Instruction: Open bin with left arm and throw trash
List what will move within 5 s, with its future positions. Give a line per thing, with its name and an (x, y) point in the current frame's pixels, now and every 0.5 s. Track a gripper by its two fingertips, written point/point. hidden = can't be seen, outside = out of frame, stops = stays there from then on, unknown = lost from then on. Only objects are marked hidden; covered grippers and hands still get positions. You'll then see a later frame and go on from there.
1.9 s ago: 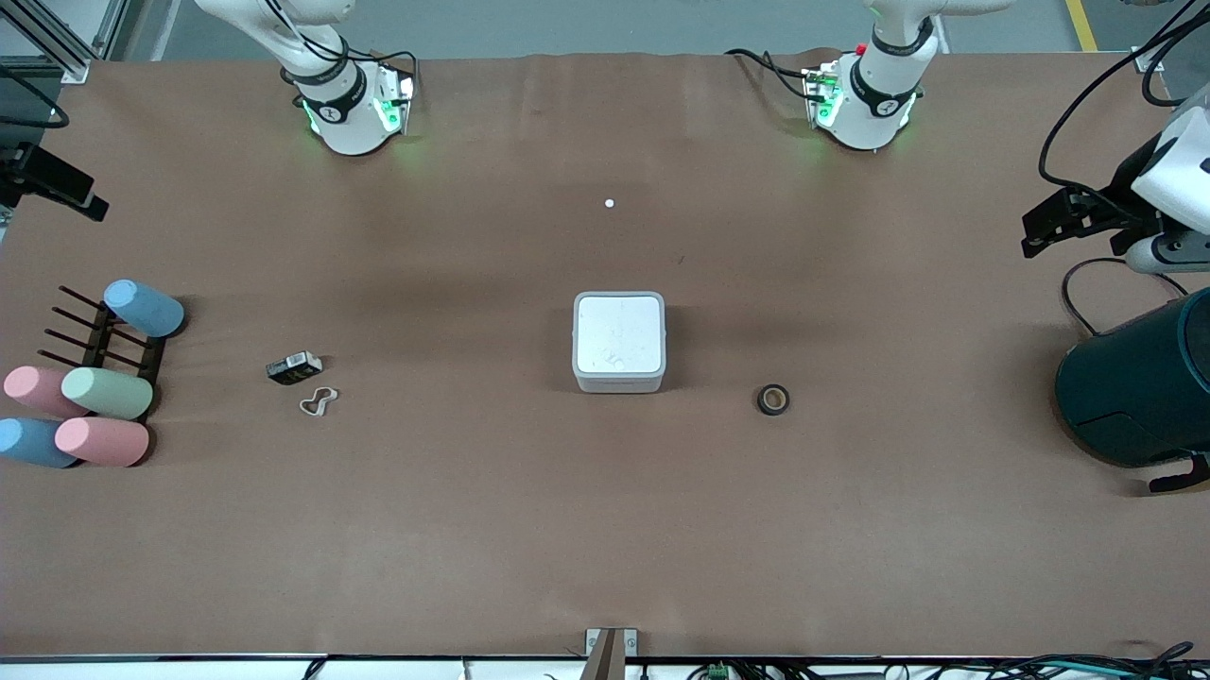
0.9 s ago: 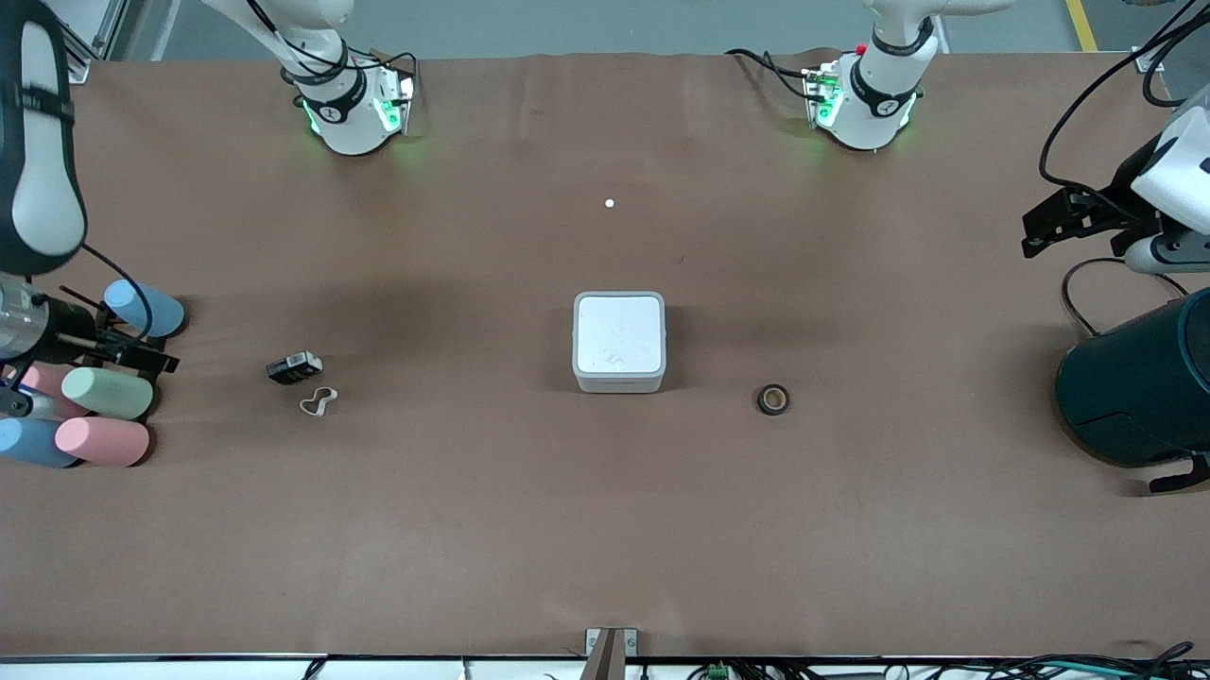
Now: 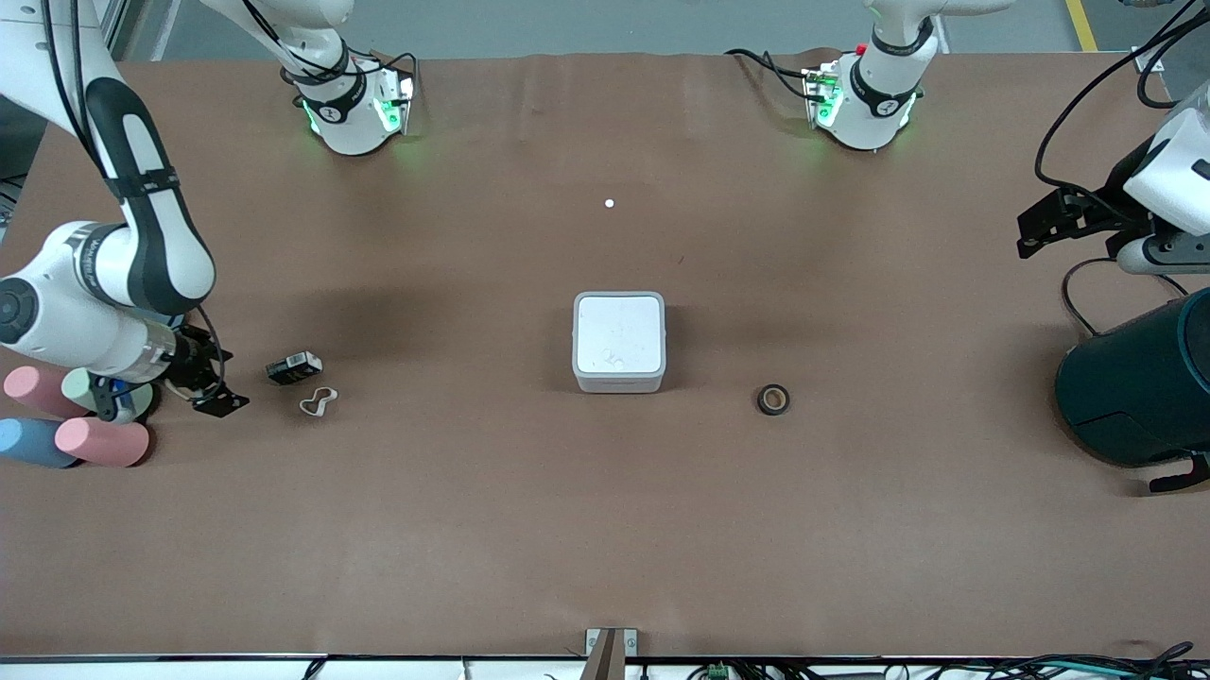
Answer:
white bin lid: (618, 334) (618, 334) (618, 334) (618, 334) (618, 334) (618, 334) (618, 319) (618, 301) (618, 289) stops
small black and white box: (295, 366) (295, 366) (295, 366) (288, 373) (308, 361) (393, 365) (472, 361) (547, 354) (602, 351) (616, 356) (624, 359)
robot's left gripper: (1024, 252)/(1106, 251) (1015, 254)/(1097, 254) (834, 245)/(880, 258) (646, 336)/(646, 337) (609, 352)/(610, 352) (608, 360)/(609, 360) (655, 362)/(656, 362) (718, 373)/(722, 375) (731, 373)/(769, 389) (743, 384)/(790, 404) (754, 388)/(795, 407)
robot's right gripper: (226, 360)/(242, 403) (260, 353)/(275, 394) (280, 359)/(289, 384) (276, 375)/(279, 384) (279, 356)/(282, 367) (381, 365)/(384, 376) (463, 372)/(465, 384) (503, 370)/(506, 381) (598, 339)/(601, 349) (593, 321)/(604, 352) (520, 312)/(536, 366)

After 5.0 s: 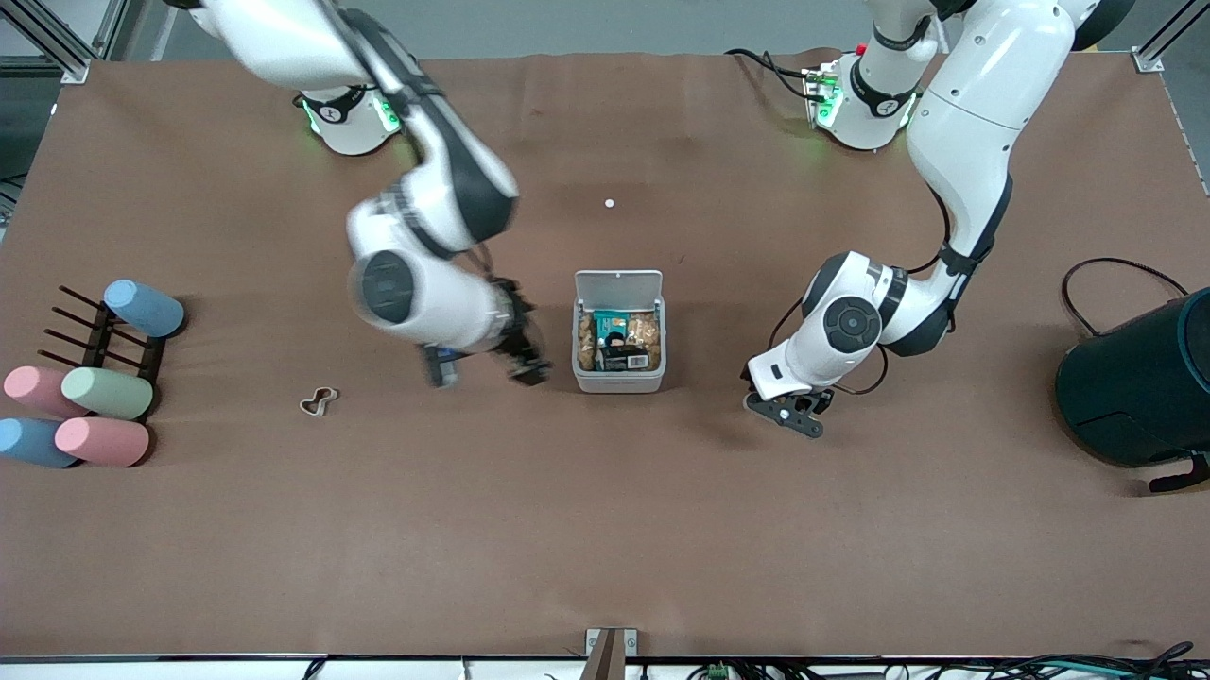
white rubber band: (320, 400) (320, 400) (320, 400) (320, 400) (320, 400) (321, 400) (355, 400) (435, 391) (491, 373) (530, 359) (576, 344)
robot's left gripper: (754, 388)/(795, 407) (756, 396)/(783, 409) (702, 376)/(733, 390) (655, 360)/(685, 371) (635, 356)/(664, 367) (638, 360)/(668, 370) (638, 360)/(667, 370) (619, 347)/(670, 363) (627, 345)/(680, 360) (661, 343)/(718, 355) (780, 380)/(845, 388)
robot's right gripper: (527, 311)/(543, 365) (352, 348)/(373, 399) (308, 377)/(339, 414) (292, 377)/(327, 407) (291, 390)/(324, 417) (315, 398)/(329, 410) (326, 399)/(329, 403) (450, 388)/(452, 392) (488, 370)/(490, 374) (524, 361)/(526, 365) (581, 330)/(583, 333)

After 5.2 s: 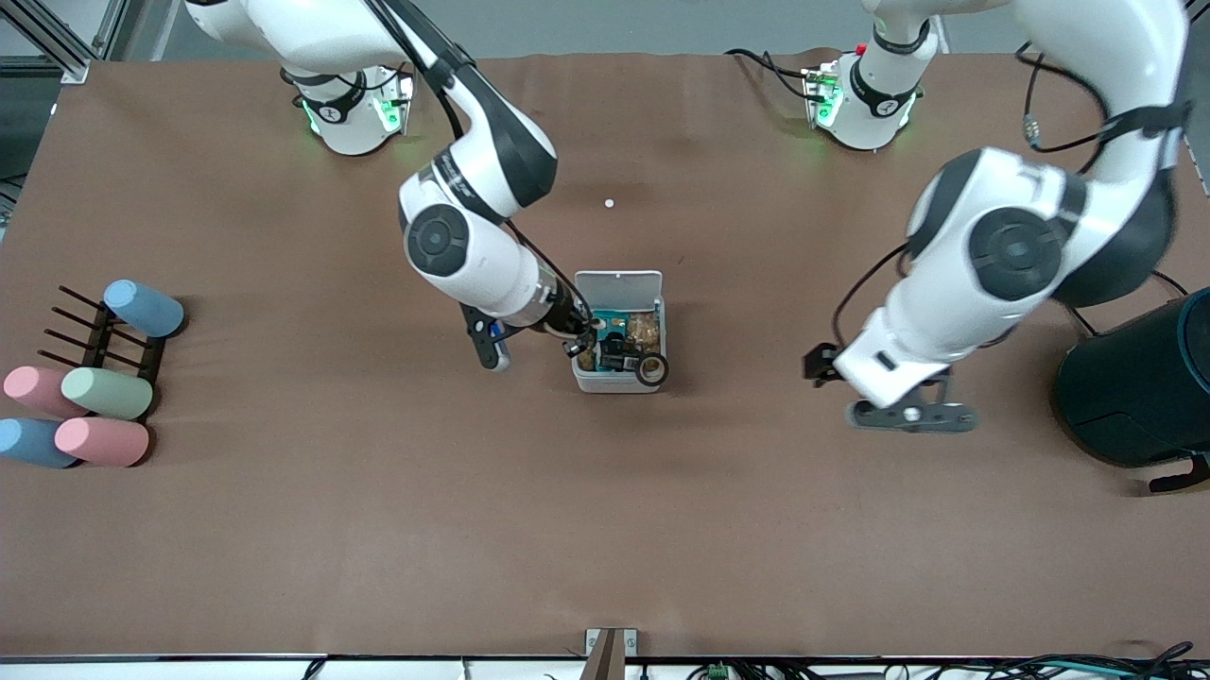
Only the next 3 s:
robot's left gripper: (817, 382)/(885, 386) (885, 335)/(964, 335) (956, 279)/(1039, 278) (989, 275)/(1073, 278) (1009, 244)/(1092, 244) (1008, 256)/(1090, 256) (1009, 263)/(1090, 263)
robot's right gripper: (586, 326)/(589, 330) (592, 314)/(597, 326) (580, 307)/(591, 329) (474, 313)/(487, 341) (226, 287)/(253, 327) (80, 209)/(145, 231) (77, 190)/(159, 190)

